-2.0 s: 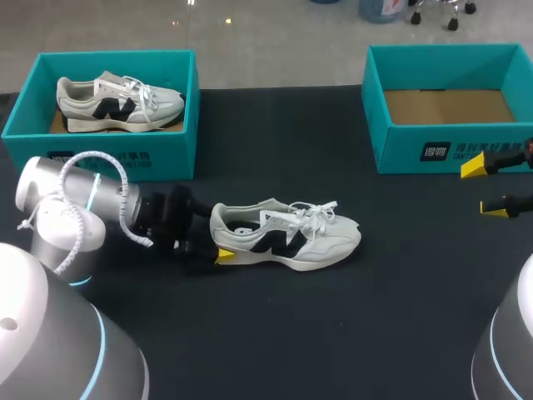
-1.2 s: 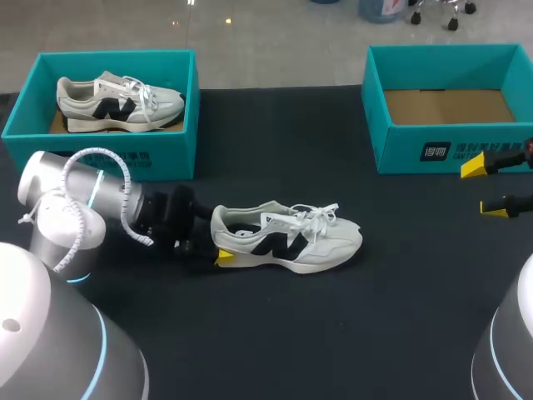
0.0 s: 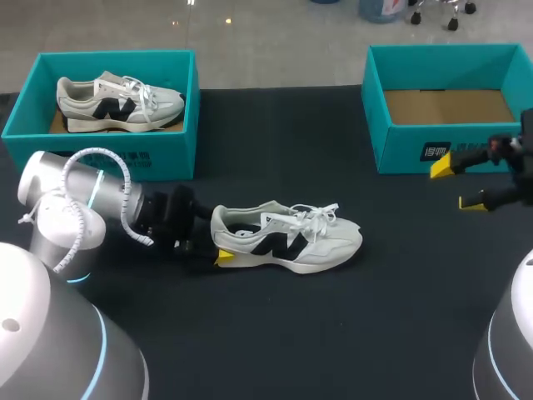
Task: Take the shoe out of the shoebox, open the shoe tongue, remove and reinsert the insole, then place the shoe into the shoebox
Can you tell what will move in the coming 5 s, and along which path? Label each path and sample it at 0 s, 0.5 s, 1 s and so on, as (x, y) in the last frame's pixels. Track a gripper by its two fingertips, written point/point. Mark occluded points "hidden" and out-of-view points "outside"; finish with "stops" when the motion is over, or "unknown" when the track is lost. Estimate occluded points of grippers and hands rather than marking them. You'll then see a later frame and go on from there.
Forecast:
robot's right gripper: (438, 176)/(462, 204) (378, 182)/(414, 204) (336, 191)/(379, 206) (303, 196)/(349, 205) (281, 205)/(327, 210) (270, 213)/(315, 217) (274, 213)/(319, 215) (264, 211)/(311, 209) (255, 218)/(301, 213) (254, 220)/(297, 212) (255, 228)/(296, 217)

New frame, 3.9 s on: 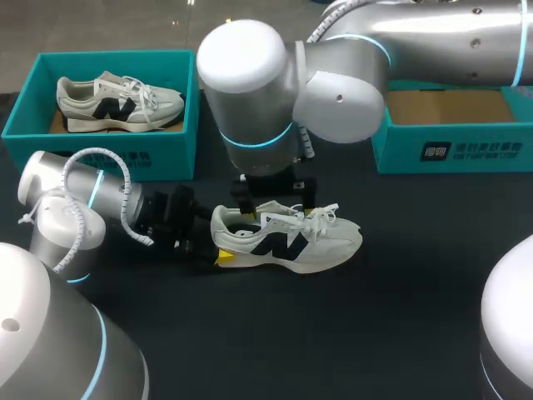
robot's right gripper: (257, 216)/(302, 213) (254, 220)/(297, 213) (254, 227)/(295, 217) (267, 225)/(299, 216) (281, 214)/(292, 211) (302, 205)/(303, 205) (329, 202)/(330, 202) (344, 210)/(345, 210) (338, 218)/(352, 219) (313, 196)/(355, 198) (289, 176)/(332, 169)

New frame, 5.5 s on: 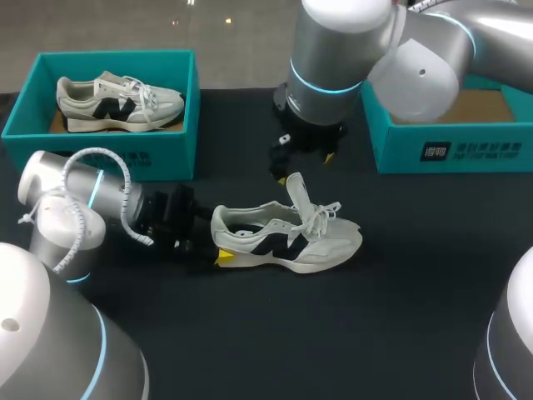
robot's right gripper: (282, 180)/(319, 160) (279, 195)/(302, 166) (269, 196)/(272, 189) (267, 208)/(267, 208) (263, 210)/(263, 210) (264, 209)/(264, 209) (267, 210)/(267, 210) (268, 217)/(268, 217) (277, 229)/(277, 229) (273, 232)/(273, 232) (271, 237)/(272, 228)

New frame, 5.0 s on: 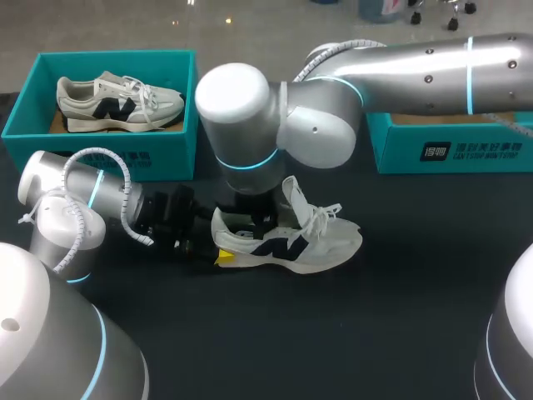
black insole with white logo: (286, 244) (286, 244) (286, 244) (286, 242) (286, 239) (286, 238) (286, 239) (286, 239) (286, 237) (287, 236) (287, 232)
robot's right gripper: (271, 237)/(272, 228) (273, 237)/(274, 227) (273, 242)/(273, 240) (273, 239)/(273, 239) (281, 226)/(281, 226) (271, 228)/(271, 227) (268, 235)/(270, 221) (270, 236)/(270, 230) (269, 230)/(269, 230) (273, 221)/(273, 221) (281, 212)/(281, 212)

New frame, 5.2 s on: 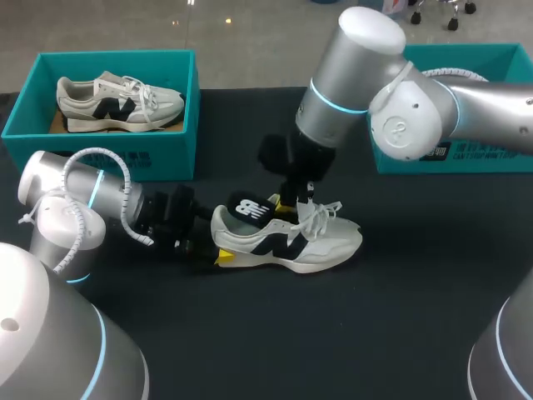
black insole with white logo: (287, 230) (270, 226) (266, 227) (261, 223) (256, 219) (252, 193) (248, 153) (245, 112) (247, 113) (246, 97) (264, 92)
robot's right gripper: (280, 211)/(280, 211) (263, 206)/(263, 205) (258, 211)/(257, 205) (262, 215)/(259, 209) (255, 211)/(255, 211) (245, 188)/(245, 188) (242, 147)/(242, 146) (244, 99)/(244, 99) (248, 100)/(248, 100) (248, 86)/(248, 86) (261, 51)/(261, 51)

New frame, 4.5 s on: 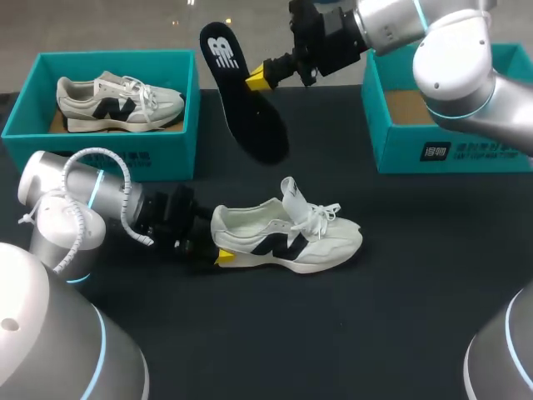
black insole with white logo: (246, 97) (264, 92) (282, 87) (301, 82) (320, 91) (340, 100) (365, 111) (374, 127) stops
robot's right gripper: (248, 86)/(248, 86) (261, 51)/(261, 51) (278, 49)/(278, 49) (309, 65)/(309, 65) (334, 78)/(334, 78) (339, 82)/(339, 82) (373, 96)/(373, 96) (386, 114)/(386, 113) stops

